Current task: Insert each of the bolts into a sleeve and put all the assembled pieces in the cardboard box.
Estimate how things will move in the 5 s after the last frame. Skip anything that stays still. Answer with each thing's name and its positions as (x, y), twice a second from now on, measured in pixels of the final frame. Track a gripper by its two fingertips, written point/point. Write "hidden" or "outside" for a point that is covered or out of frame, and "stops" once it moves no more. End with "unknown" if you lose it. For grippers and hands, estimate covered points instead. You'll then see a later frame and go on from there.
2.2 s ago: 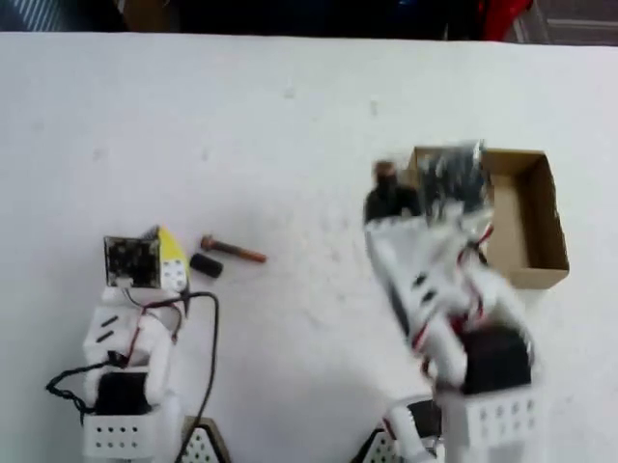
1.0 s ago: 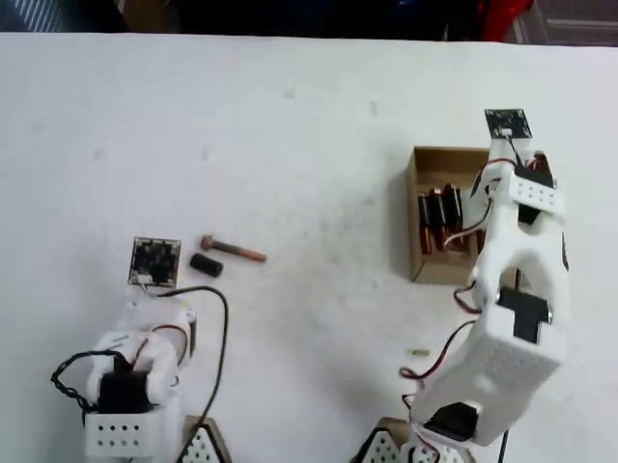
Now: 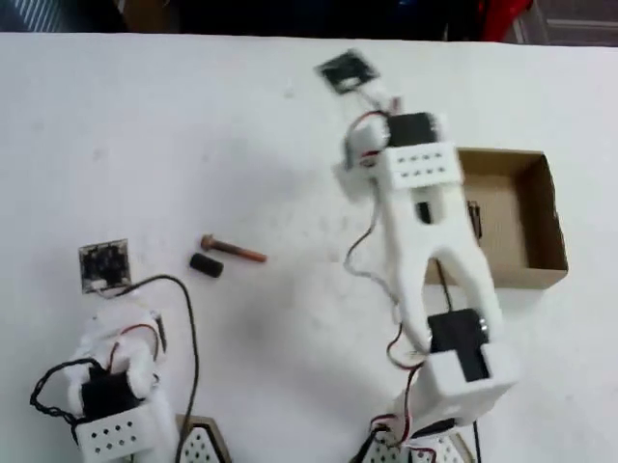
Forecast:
left gripper: (123, 294)/(128, 292) (100, 304)/(106, 301) stops
right gripper: (372, 185)/(400, 174) (241, 247)/(263, 224) (209, 269)/(230, 243) (201, 273)/(219, 248) (201, 276)/(217, 252) (201, 275)/(212, 256) (202, 273)/(210, 257) (242, 236)/(253, 221) (281, 199)/(295, 186) (311, 196)/(327, 185) (327, 245)/(343, 234)

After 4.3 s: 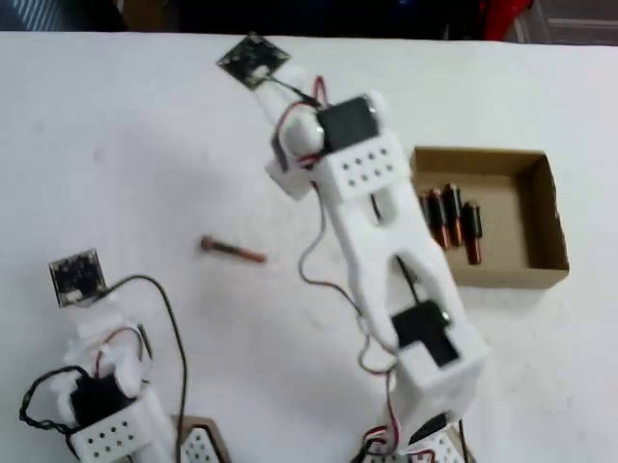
left gripper: (100, 304)/(106, 301) (100, 304)/(106, 301) (100, 304)/(106, 301) (100, 304)/(106, 301) (100, 304)/(106, 301) (101, 304)/(106, 301) (101, 304)/(107, 301) (101, 304)/(107, 301) (101, 305)/(107, 302) (94, 304)/(101, 302) (122, 288)/(132, 289)
right gripper: (305, 176)/(321, 165) (321, 226)/(336, 214) (337, 275)/(352, 263) (339, 297)/(354, 285) (334, 302)/(348, 290) (331, 297)/(346, 284) (330, 285)/(346, 273) (329, 273)/(346, 261) (327, 267)/(345, 256) (320, 265)/(339, 255) (318, 264)/(338, 254)

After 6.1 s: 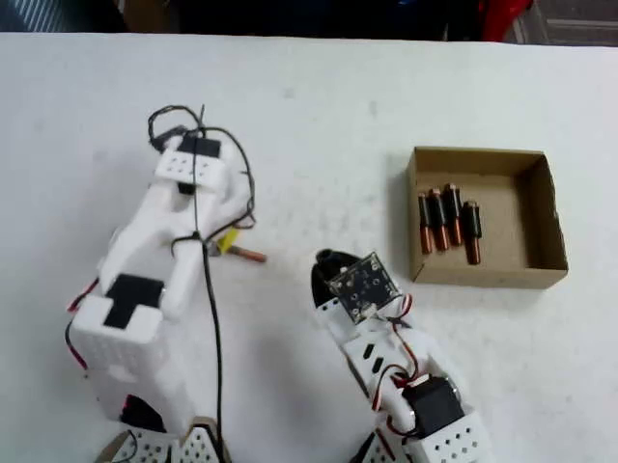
copper bolt: (233, 249) (233, 249) (233, 249) (233, 249) (233, 249) (231, 249) (228, 250) (216, 253) (215, 264) (216, 270) (217, 274)
left gripper: (201, 243)/(221, 254) (203, 242)/(222, 253) (205, 241)/(223, 253) (204, 243)/(221, 245) (204, 244)/(219, 237) (206, 245)/(219, 235) (209, 245)/(220, 237) (206, 244)/(219, 242) (210, 254)/(223, 255) (212, 260)/(225, 262) (212, 263)/(224, 265)

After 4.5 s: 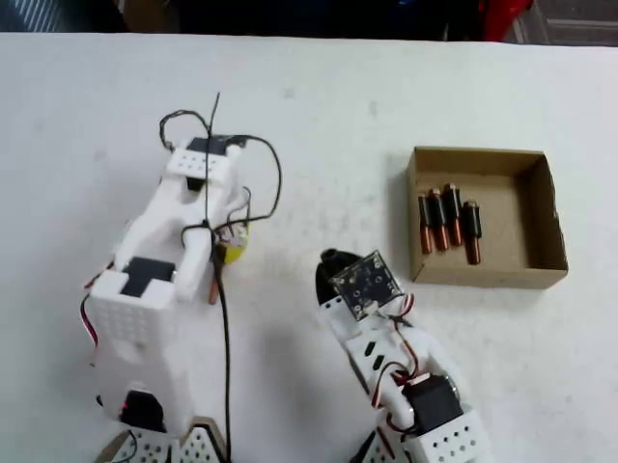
black sleeve: (331, 262) (331, 262) (330, 257) (313, 253) (295, 253) (282, 258) (269, 263) (274, 252) (264, 255) (264, 260) (264, 262)
copper bolt: (216, 270) (217, 274) (216, 268) (214, 246) (206, 221) (191, 200) (176, 179) (239, 201) (239, 199) (241, 208) (244, 219)
left gripper: (212, 260)/(225, 262) (212, 263)/(224, 265) (211, 257)/(223, 259) (209, 232)/(221, 234) (200, 208)/(214, 209) (180, 190)/(199, 190) (160, 173)/(184, 171) (218, 193)/(242, 192) (218, 191)/(243, 190) (221, 200)/(245, 200) (225, 210)/(249, 210)
right gripper: (321, 263)/(341, 253) (321, 263)/(341, 253) (317, 255)/(338, 245) (300, 251)/(321, 240) (283, 251)/(304, 239) (270, 257)/(290, 244) (257, 263)/(276, 249) (262, 251)/(283, 237) (249, 266)/(272, 240) (249, 274)/(271, 246) (250, 275)/(272, 247)

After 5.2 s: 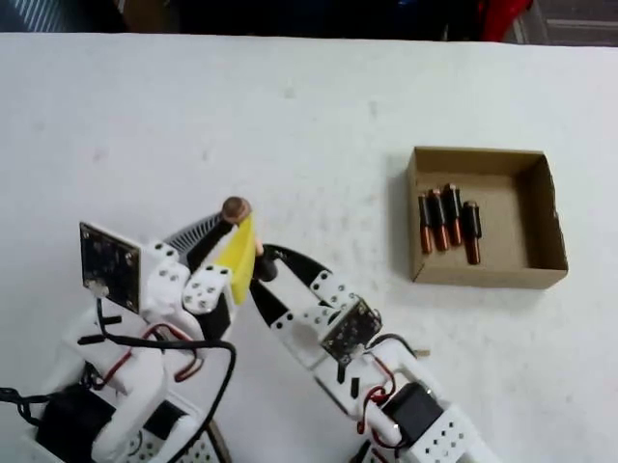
black sleeve: (265, 262) (264, 264) (258, 271) (258, 271) (262, 267) (282, 259) (312, 253) (350, 245) (383, 225) (407, 200) hidden
copper bolt: (245, 223) (254, 240) (258, 263) (261, 266) (264, 267) (281, 259) (312, 251) (350, 242) (383, 220) (407, 196) hidden
left gripper: (226, 214)/(250, 214) (237, 231)/(260, 232) (241, 252)/(280, 263) (240, 242)/(295, 264) (237, 224)/(301, 252) (183, 218)/(255, 234) (124, 243)/(176, 241) (135, 262)/(145, 262) (141, 270)/(149, 271) (156, 278)/(164, 279) (170, 287)/(177, 288)
right gripper: (251, 276)/(272, 248) (251, 275)/(272, 250) (246, 277)/(269, 253) (247, 275)/(270, 253) (250, 271)/(272, 250) (269, 259)/(290, 245) (299, 249)/(321, 238) (335, 237)/(359, 229) (368, 217)/(394, 211) (416, 193)/(440, 190) (475, 185)/(495, 183)

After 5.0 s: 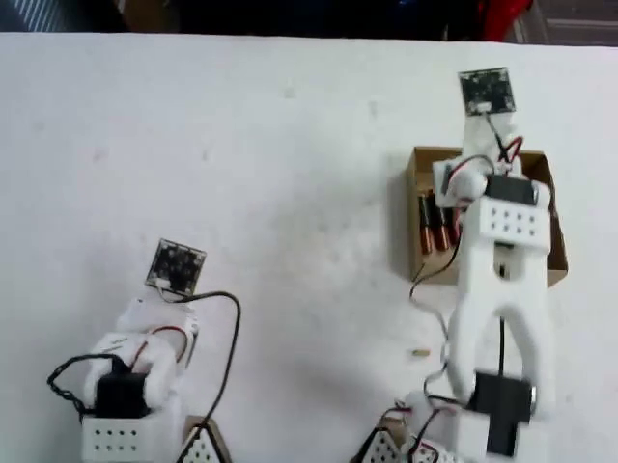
left gripper: (170, 287)/(177, 288) (156, 289)/(163, 290) stops
right gripper: (475, 185)/(495, 183) (484, 196)/(503, 195) (479, 202)/(502, 200) (490, 182)/(516, 178) (490, 128)/(517, 126) (476, 108)/(504, 103) (444, 148)/(472, 144) (424, 203)/(444, 200) (420, 235)/(436, 232) (423, 248)/(438, 245) (426, 258)/(439, 256)

